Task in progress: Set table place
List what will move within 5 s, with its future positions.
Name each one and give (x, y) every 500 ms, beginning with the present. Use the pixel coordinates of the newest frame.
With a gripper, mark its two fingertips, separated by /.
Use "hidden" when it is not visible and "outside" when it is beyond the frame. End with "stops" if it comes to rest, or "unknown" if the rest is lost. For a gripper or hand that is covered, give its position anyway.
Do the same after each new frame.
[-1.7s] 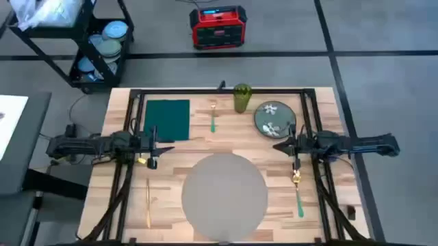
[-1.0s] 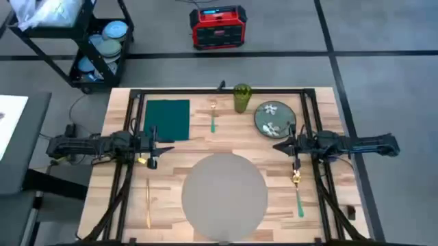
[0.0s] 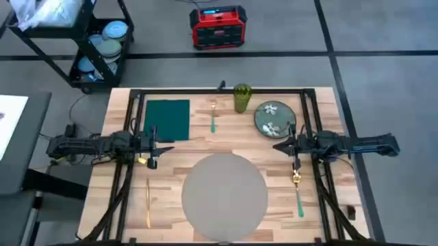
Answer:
left gripper: (174, 141)/(174, 148) (172, 135)/(173, 141) (170, 129)/(171, 133) (168, 124)/(169, 128) (169, 124)/(169, 127) (172, 129)/(172, 132) (186, 129)/(186, 132) (178, 138)/(178, 141) (160, 165)/(157, 168) (151, 183)/(145, 185) (144, 189)/(137, 192)
right gripper: (272, 146)/(272, 148) (273, 143)/(273, 145) (274, 141)/(274, 143) (275, 134)/(275, 136) (277, 112)/(278, 115) (289, 124)/(292, 129) (285, 134)/(290, 140) (274, 141)/(282, 146) (268, 145)/(278, 149) (253, 147)/(265, 151) (228, 149)/(243, 153)

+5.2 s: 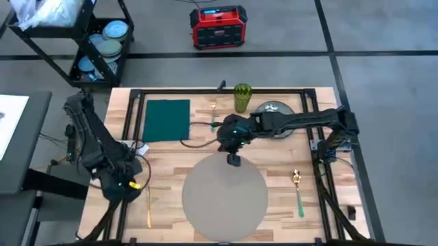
gold knife: (149, 203) (150, 202) (152, 202) (163, 193) (180, 178) (186, 176) (196, 178) (203, 180) (207, 181) stops
left gripper: (142, 192)/(134, 194) (146, 195)/(140, 196) (151, 198)/(147, 199) (164, 191)/(161, 191) (181, 175)/(178, 175) (187, 172)/(184, 172) (198, 174)/(195, 174) (202, 174)/(196, 176) (192, 179)/(184, 182) (171, 186)/(163, 190) (167, 186)/(160, 190)
right gripper: (218, 150)/(234, 154) (221, 150)/(236, 154) (224, 150)/(238, 154) (226, 148)/(240, 153) (224, 147)/(239, 152) (222, 149)/(237, 155) (225, 152)/(240, 158) (228, 155)/(243, 159) (226, 154)/(242, 157) (219, 153)/(234, 155) (211, 157)/(224, 159)

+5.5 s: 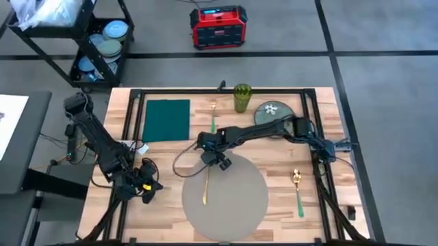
gold knife: (207, 181) (208, 182) (209, 184) (210, 184) (210, 184) (215, 181) (216, 180) (216, 180) (215, 180) (214, 179) (217, 170)
left gripper: (163, 186)/(157, 191) (164, 182)/(158, 188) (165, 179)/(159, 184) (165, 178)/(160, 183) (166, 177)/(160, 182) (167, 175)/(162, 181) (175, 167)/(172, 172) (177, 164)/(174, 168) (176, 163)/(173, 167) stops
right gripper: (203, 161)/(214, 163) (204, 166)/(212, 167) (205, 172)/(210, 172) (206, 175)/(211, 175) (207, 177)/(211, 177) (215, 171)/(219, 171) (216, 171)/(220, 171) (215, 171)/(220, 171) (215, 170)/(219, 171) (215, 170)/(218, 171) (219, 163)/(222, 164)

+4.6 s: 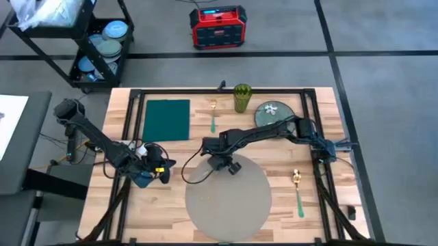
gold knife: (214, 179) (217, 168) (229, 166) (236, 175) (234, 175) (232, 175) (232, 175) (233, 174) (234, 173) (237, 174) (244, 183)
left gripper: (176, 161)/(173, 165) (175, 161)/(172, 165) (175, 161)/(172, 165) (180, 167)/(178, 171) (194, 184)/(191, 187) (198, 188)/(195, 191) (198, 187)/(196, 190) (198, 185)/(196, 189) stops
right gripper: (215, 170)/(218, 171) (221, 162)/(223, 163) (236, 165)/(237, 167) (245, 176)/(245, 179) (243, 176)/(243, 179) (241, 176)/(241, 179) (242, 176)/(241, 179) (243, 176)/(242, 179) (243, 175)/(243, 178) (247, 176)/(245, 179) (254, 188)/(251, 192)

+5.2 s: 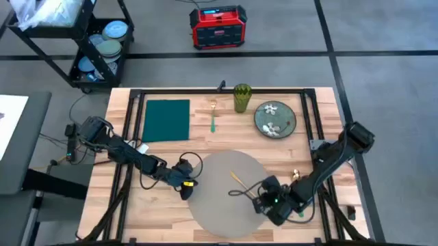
gold knife: (247, 189) (247, 187) (247, 187) (247, 187) (247, 187) (242, 188) (238, 189) stops
right gripper: (257, 195)/(253, 201) (250, 187)/(244, 196) (246, 179)/(240, 189) (250, 185)/(244, 193) (251, 190)/(246, 196) (247, 191)/(243, 196) (244, 192)/(240, 195) (248, 190)/(241, 197) (245, 186)/(239, 193) (245, 194)/(241, 197) (245, 194)/(242, 197)

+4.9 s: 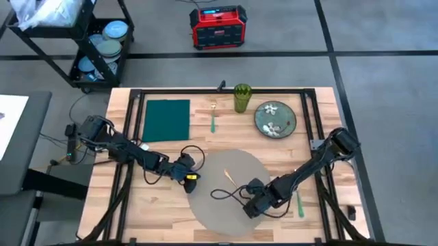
right gripper: (245, 193)/(242, 196) (245, 194)/(241, 197) (244, 194)/(241, 197) (243, 195)/(240, 198) (242, 197)/(240, 199) (243, 194)/(241, 197) (246, 194)/(243, 197) (247, 195)/(243, 197) (258, 196)/(251, 201) (282, 201)/(273, 208) (283, 197)/(274, 205)

